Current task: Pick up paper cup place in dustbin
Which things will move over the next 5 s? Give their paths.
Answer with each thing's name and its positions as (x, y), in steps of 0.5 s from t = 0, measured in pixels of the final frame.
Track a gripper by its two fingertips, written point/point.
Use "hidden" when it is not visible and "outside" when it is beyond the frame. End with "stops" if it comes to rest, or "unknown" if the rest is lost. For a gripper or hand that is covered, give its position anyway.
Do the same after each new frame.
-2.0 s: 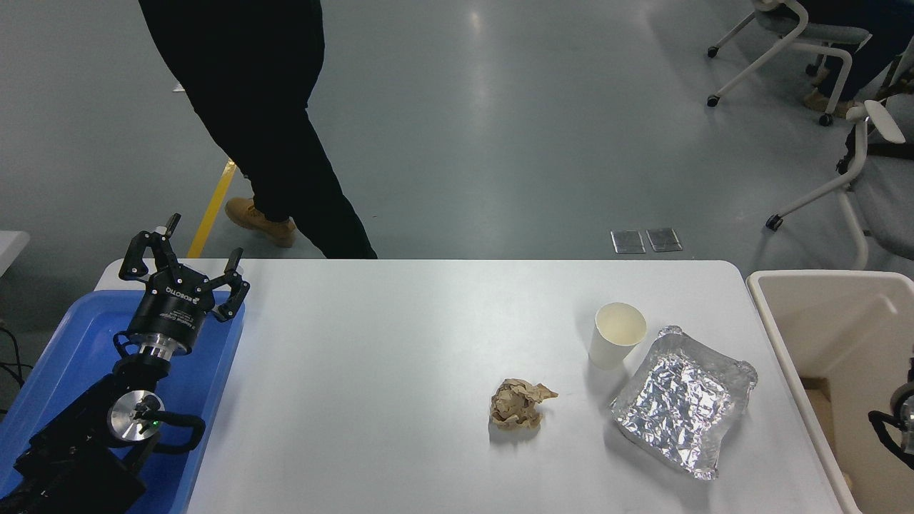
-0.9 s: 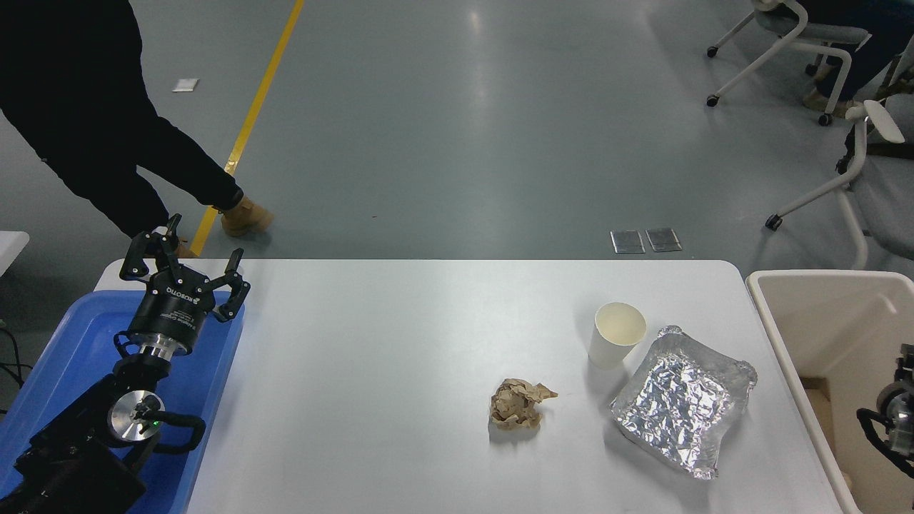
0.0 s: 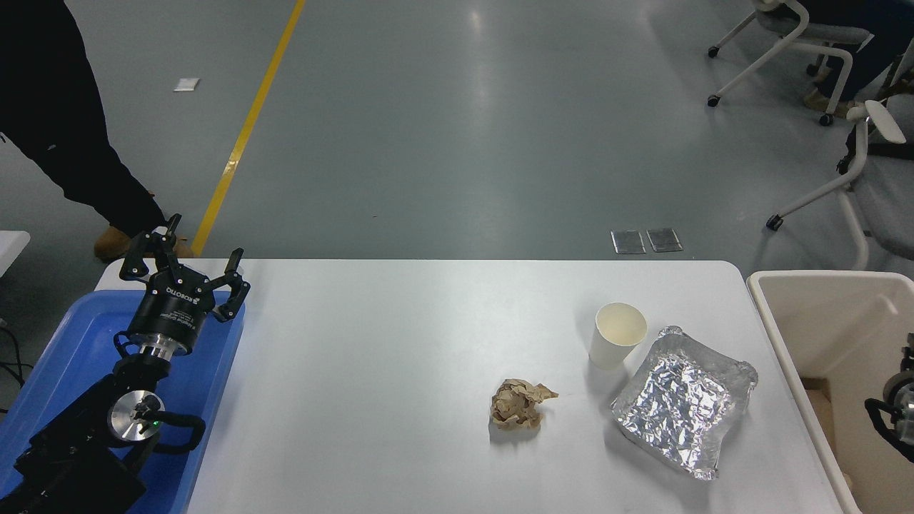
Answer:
robot's right gripper: (907, 356)/(896, 413) outside (856, 121)/(880, 178) (702, 133)/(761, 169) (654, 186)/(729, 211) (653, 219)/(729, 233) (626, 260)/(690, 271) (610, 301)/(667, 311) (606, 317)/(660, 326) (617, 325)/(656, 332) (639, 334)/(639, 334)

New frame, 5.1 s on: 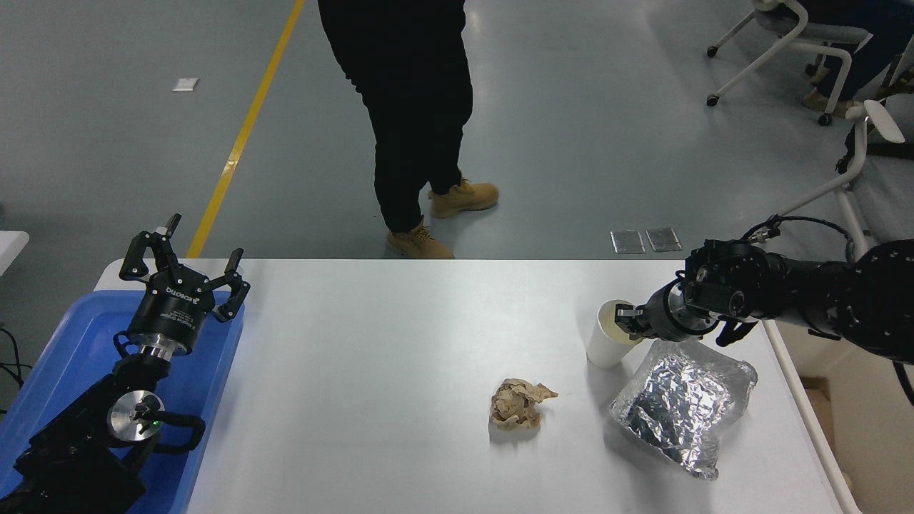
white paper cup: (613, 334) (611, 289) (628, 142) (684, 63) (814, 71) hidden hidden (904, 373) hidden hidden hidden
robot's right gripper: (639, 335)/(639, 335) (637, 291)/(637, 291) (657, 154)/(657, 154) (691, 74)/(691, 74) (843, 58)/(843, 58) outside outside outside outside (906, 353)/outside (846, 258)/(897, 300)

